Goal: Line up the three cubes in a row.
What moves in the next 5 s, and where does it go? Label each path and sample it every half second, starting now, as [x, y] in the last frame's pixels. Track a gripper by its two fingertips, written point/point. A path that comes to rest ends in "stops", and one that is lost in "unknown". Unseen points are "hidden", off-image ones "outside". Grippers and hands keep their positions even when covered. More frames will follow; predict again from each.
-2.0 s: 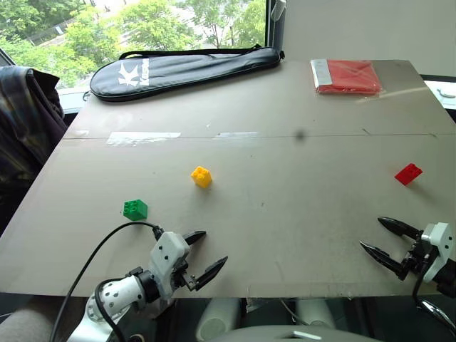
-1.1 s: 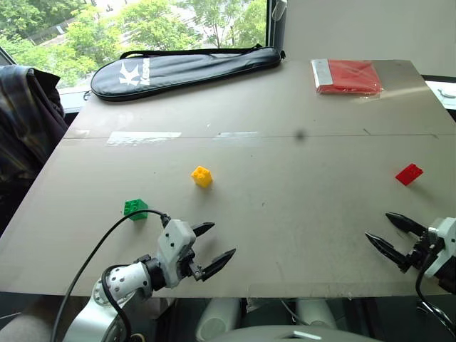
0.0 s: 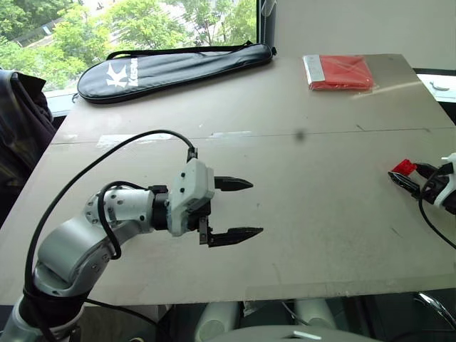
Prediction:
red cube: [403, 170] [402, 170] [333, 195] [325, 204] [316, 197] [315, 198] [316, 197] [317, 197] stops
green cube: hidden hidden hidden hidden hidden hidden hidden [127, 212] [128, 211] [130, 208] [143, 198]
left gripper: [254, 185]/[264, 229] [252, 183]/[264, 224] [246, 191]/[258, 232] [247, 194]/[255, 234] [243, 196]/[253, 236] [241, 198]/[252, 238] [210, 201]/[226, 235] [134, 206]/[163, 226] [111, 209]/[146, 220] [115, 210]/[152, 212] [133, 199]/[163, 201]
right gripper: [412, 164]/[388, 172] [407, 165]/[390, 172] [338, 188]/[321, 198] [328, 194]/[315, 211] [313, 186]/[311, 207] [307, 185]/[311, 210] [316, 179]/[323, 212] [347, 177]/[351, 215] [353, 177]/[358, 218] [350, 178]/[356, 220] [352, 175]/[357, 218]

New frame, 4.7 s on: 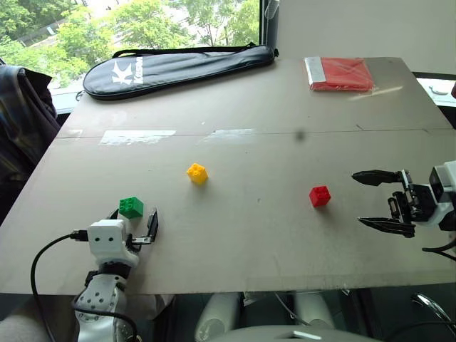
green cube: [130, 208] [151, 192] [194, 176] [228, 185] [261, 194] [289, 201] [288, 202] [287, 203] [289, 203] stops
left gripper: [118, 208]/[156, 208] [142, 193]/[168, 196] [185, 177]/[199, 186] [221, 183]/[232, 195] [257, 190]/[264, 203] [286, 195]/[289, 210] [285, 192]/[290, 213] [262, 171]/[277, 199] [204, 145]/[232, 164] [193, 161]/[218, 178] [191, 172]/[212, 183]
right gripper: [351, 175]/[357, 219] [353, 174]/[358, 217] [358, 178]/[361, 220] [360, 179]/[360, 220] [361, 179]/[360, 219] [362, 179]/[359, 218] [362, 178]/[359, 217] [363, 173]/[360, 212] [363, 164]/[360, 201] [363, 167]/[359, 204] [362, 168]/[358, 205]

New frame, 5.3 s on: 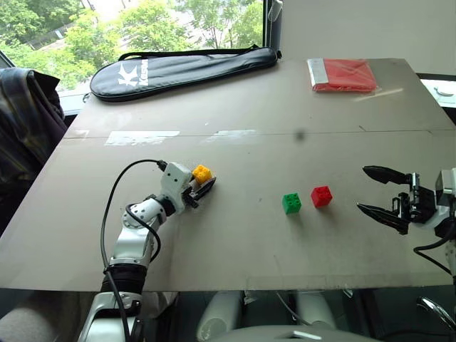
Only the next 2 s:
yellow cube: [202, 175] [227, 188] [252, 201] [255, 207] [257, 209]
left gripper: [197, 174]/[216, 177] [225, 183]/[238, 194] [253, 192]/[261, 210] [256, 198]/[264, 217] [261, 193]/[266, 223]

